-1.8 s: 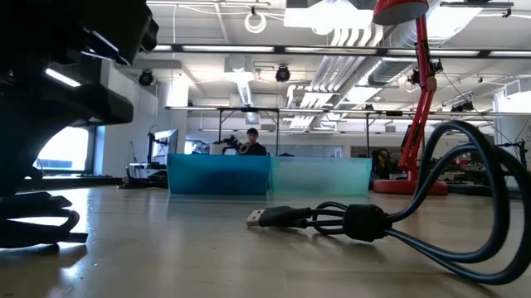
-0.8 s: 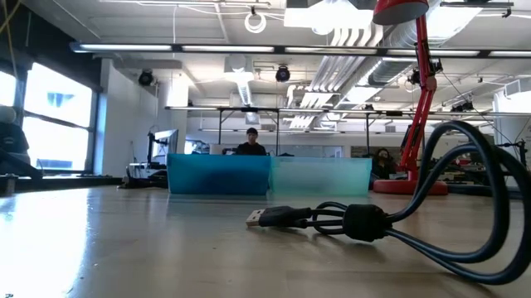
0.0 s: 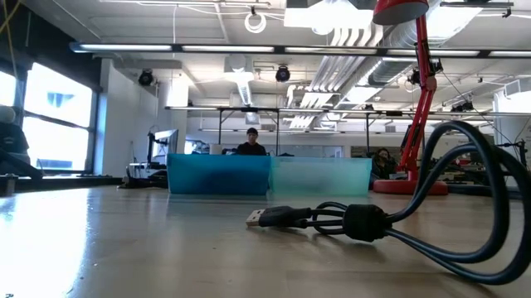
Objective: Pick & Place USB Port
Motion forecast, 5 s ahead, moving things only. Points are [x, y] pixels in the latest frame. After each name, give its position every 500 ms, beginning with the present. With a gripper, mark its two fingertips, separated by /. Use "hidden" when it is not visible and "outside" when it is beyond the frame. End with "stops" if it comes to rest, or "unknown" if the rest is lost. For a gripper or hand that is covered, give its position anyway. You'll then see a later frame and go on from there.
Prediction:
short black USB cable: hidden hidden hidden hidden hidden hidden [324, 87] [318, 147] [313, 187] stops
robot's left gripper: outside outside outside outside outside outside outside outside outside outside [278, 35]/[257, 27]
robot's right gripper: outside outside outside outside outside outside [312, 41]/[313, 43] [308, 111]/[310, 114] [305, 129]/[310, 134] outside/[323, 1] outside

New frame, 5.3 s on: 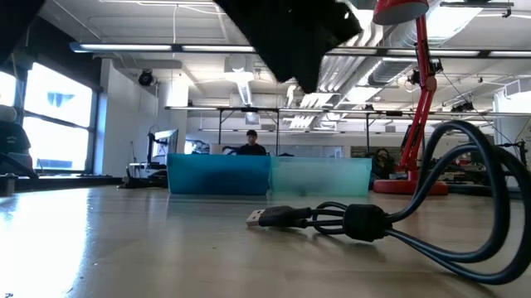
looped black USB cable with strap: [392, 205] [392, 205] [392, 205] [375, 203] [347, 201] [225, 116] hidden hidden hidden hidden hidden
robot's left gripper: [300, 87]/[277, 76] [364, 110]/[341, 82] [376, 177]/[360, 172] [365, 266]/[348, 272] [323, 271]/[322, 271] [221, 145]/[220, 145] outside outside outside outside outside

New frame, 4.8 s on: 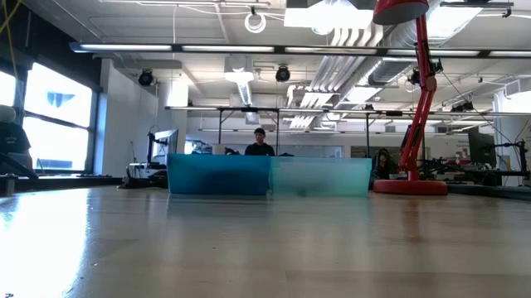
looped black USB cable with strap: hidden hidden hidden hidden hidden hidden hidden [314, 81] [314, 145] [315, 164] [317, 182]
robot's left gripper: outside outside outside outside outside outside outside outside outside outside [180, 15]/[175, 14]
robot's right gripper: outside outside outside outside outside outside outside [298, 72]/[298, 72] [305, 135]/[305, 135] [298, 131]/[301, 132] [286, 99]/[292, 108]

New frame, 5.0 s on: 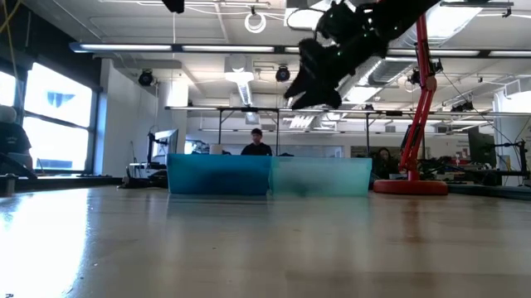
robot's left gripper: [180, 15]/[175, 14] [182, 22]/[177, 21] [184, 39]/[174, 44] [161, 67]/[160, 65] [141, 82]/[140, 79] [137, 119]/[140, 115] [142, 136]/[149, 133] [141, 155]/[149, 152] [139, 175]/[145, 174] [145, 175]/[150, 176] [141, 189]/[145, 191]
robot's right gripper: [286, 99]/[292, 108] [289, 30]/[291, 46] [290, 17]/[291, 35] [299, 22]/[299, 41] [299, 19]/[300, 40] [299, 18]/[300, 40] [298, 21]/[300, 42] stops

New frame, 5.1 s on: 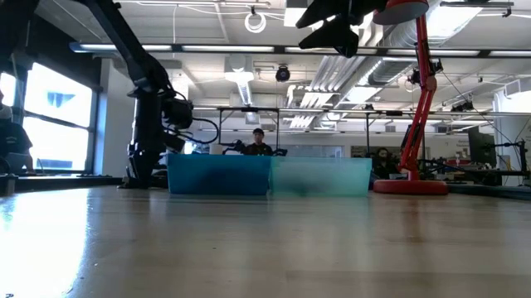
bundled black USB cable: [147, 180] [149, 179] [167, 114] [177, 79] hidden hidden hidden hidden hidden [283, 7] [328, 71]
translucent mint green bin: [320, 176] [320, 176] [328, 176] stops
robot's left gripper: [142, 190]/[144, 191] [150, 190]/[151, 190] [170, 135]/[171, 135] [191, 23]/[191, 21] outside outside outside outside outside [241, 5]/outside [210, 20]/[200, 7]
robot's right gripper: [298, 26]/[300, 45] [298, 28]/[300, 46] outside outside outside outside outside outside outside outside [316, 45]/[316, 46]

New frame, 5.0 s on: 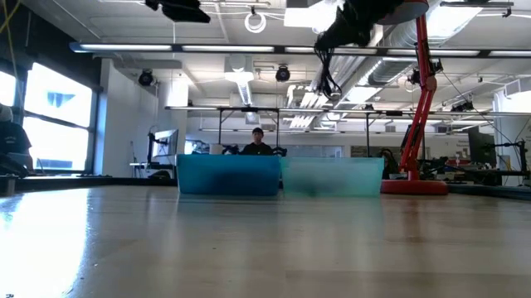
bundled black USB cable: [328, 71] [338, 123] [336, 143] [334, 163] [332, 180] stops
robot's left gripper: [210, 20]/[200, 7] [201, 1]/outside [221, 21]/[199, 2] [215, 44]/[189, 20] [96, 35]/outside outside outside outside outside outside outside
robot's right gripper: [316, 45]/[316, 46] [320, 101]/[321, 101] [323, 106]/[325, 107] [322, 105]/[326, 108] [316, 97]/[319, 102] [315, 96]/[317, 101] [318, 97]/[321, 103] stops

